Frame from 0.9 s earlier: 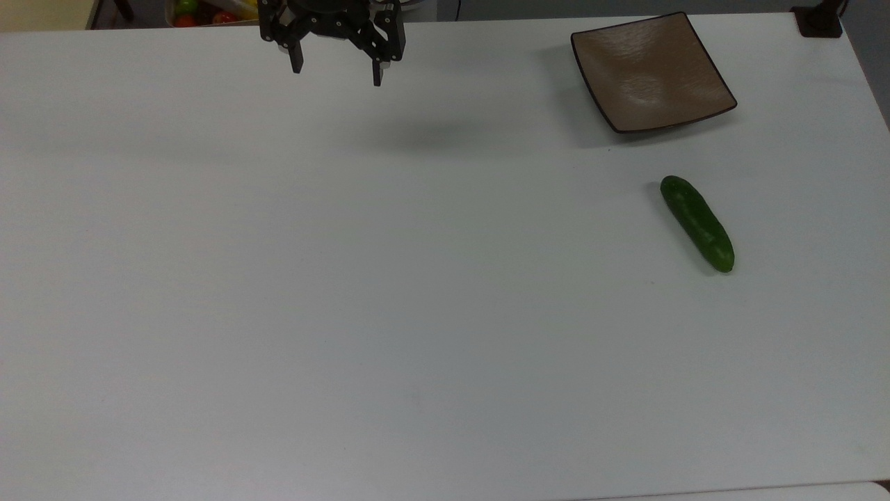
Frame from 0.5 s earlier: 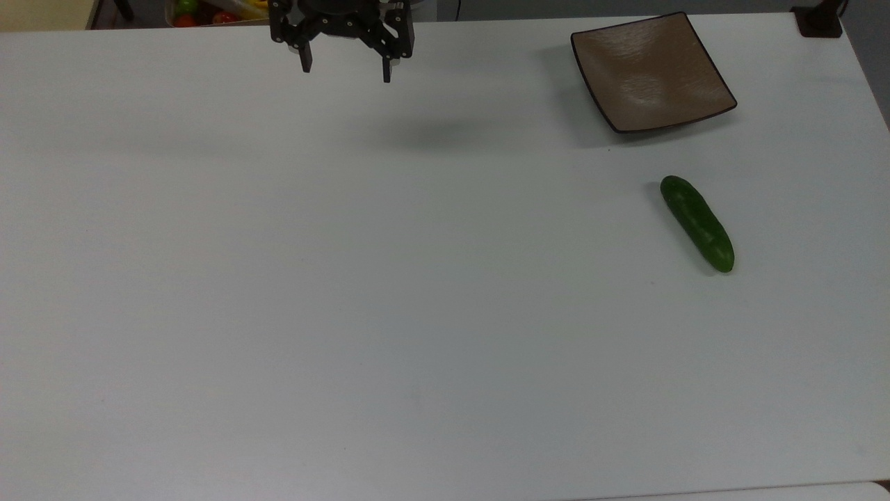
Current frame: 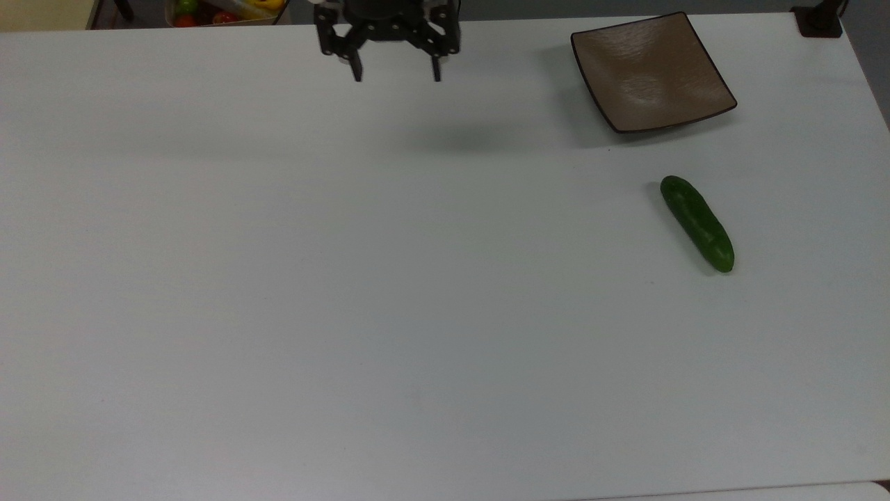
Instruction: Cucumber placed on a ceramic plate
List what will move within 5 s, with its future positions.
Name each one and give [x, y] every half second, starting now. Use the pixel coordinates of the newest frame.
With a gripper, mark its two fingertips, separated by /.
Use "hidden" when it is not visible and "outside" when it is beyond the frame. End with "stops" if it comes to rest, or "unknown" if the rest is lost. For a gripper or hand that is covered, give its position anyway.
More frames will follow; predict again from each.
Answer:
green cucumber: [698, 224] [698, 224] [698, 224] [698, 224] [702, 224] [709, 179] [681, 116] [662, 83] [661, 82] [647, 83] [638, 84]
gripper: [366, 79]/[439, 78] [511, 149]/[582, 136] [635, 188]/[701, 168] [666, 215]/[721, 197] [681, 214]/[712, 203] [687, 199]/[714, 190] [654, 95]/[680, 87] [636, 68]/[659, 60] [625, 67]/[670, 51] [566, 50]/[622, 43] [394, 66]/[466, 71]

